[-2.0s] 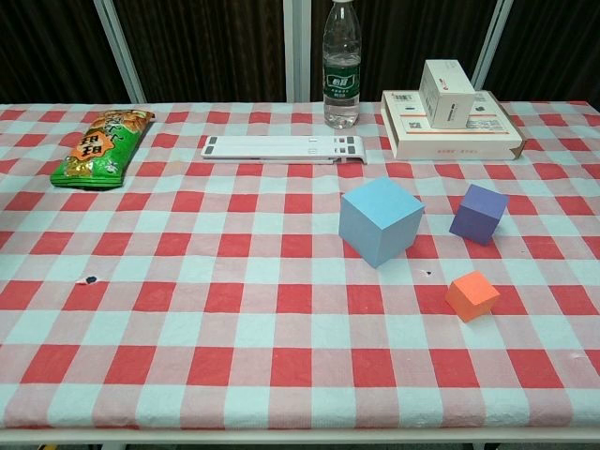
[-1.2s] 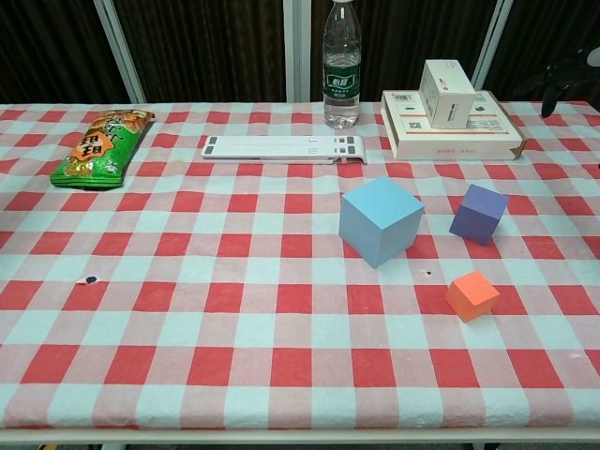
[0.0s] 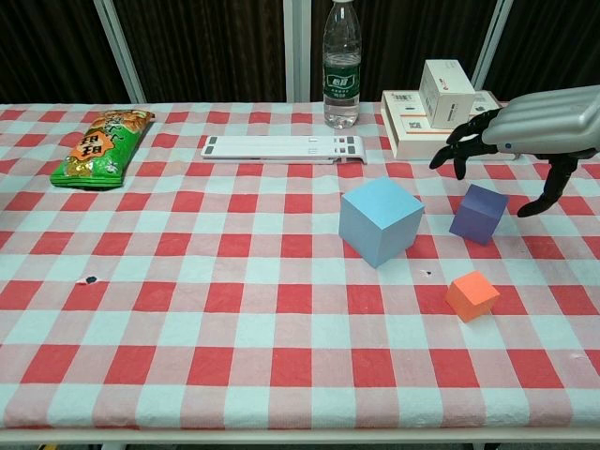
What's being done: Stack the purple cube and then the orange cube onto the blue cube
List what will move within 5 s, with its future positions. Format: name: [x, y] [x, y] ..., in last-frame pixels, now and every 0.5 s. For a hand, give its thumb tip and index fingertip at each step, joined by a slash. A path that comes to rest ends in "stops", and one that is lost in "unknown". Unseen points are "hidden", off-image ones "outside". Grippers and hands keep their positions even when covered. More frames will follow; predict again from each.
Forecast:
purple cube: [479, 215] [479, 215] [479, 215] [479, 215] [478, 214] [476, 203] [469, 160] [437, 142] [403, 167] [398, 173] [395, 177]
silver and black robot hand: [519, 214]/[460, 178] [520, 214]/[466, 184] [518, 215]/[460, 184] [513, 222]/[456, 192] [503, 220]/[462, 196] [496, 208]/[463, 185] [490, 166]/[456, 137] [458, 149]/[425, 114] [421, 173]/[392, 138] [415, 181]/[389, 145] [412, 185]/[388, 149]

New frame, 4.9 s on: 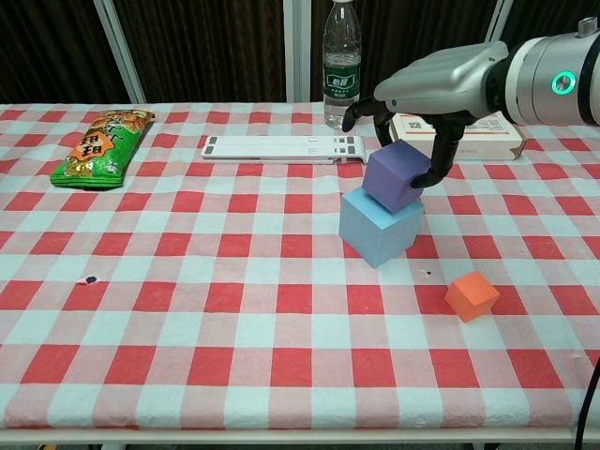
silver and black robot hand: [412, 184]/[388, 148] [409, 188]/[385, 152] [409, 194]/[384, 156] [412, 191]/[375, 148] [446, 154]/[395, 103] [503, 201]/[449, 148] [523, 280]/[472, 230] [512, 304]/[468, 259] [500, 308]/[463, 269] [492, 309]/[461, 276] [485, 308]/[460, 278]

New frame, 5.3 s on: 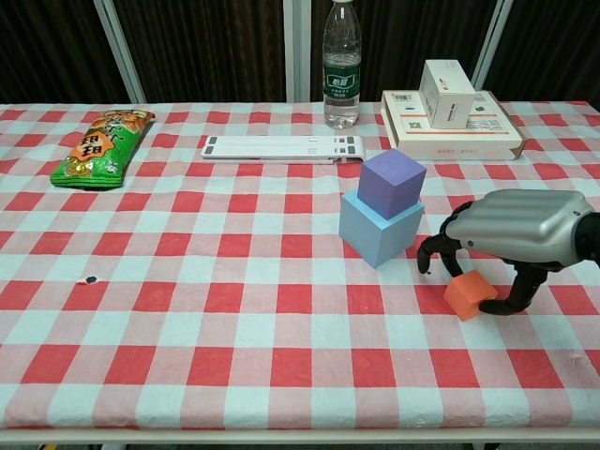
orange cube: [470, 294] [482, 263] [481, 197] [444, 128] [416, 111] [412, 129] [408, 143] [405, 148] stops
silver and black robot hand: [481, 306]/[459, 278] [495, 274]/[470, 243] [494, 208]/[468, 175] [456, 135]/[429, 108] [429, 115]/[399, 93] [426, 133]/[394, 113] [422, 145]/[390, 127] [419, 150]/[387, 132] [420, 150]/[376, 130] [478, 95]/[436, 73] [553, 22]/[525, 0]

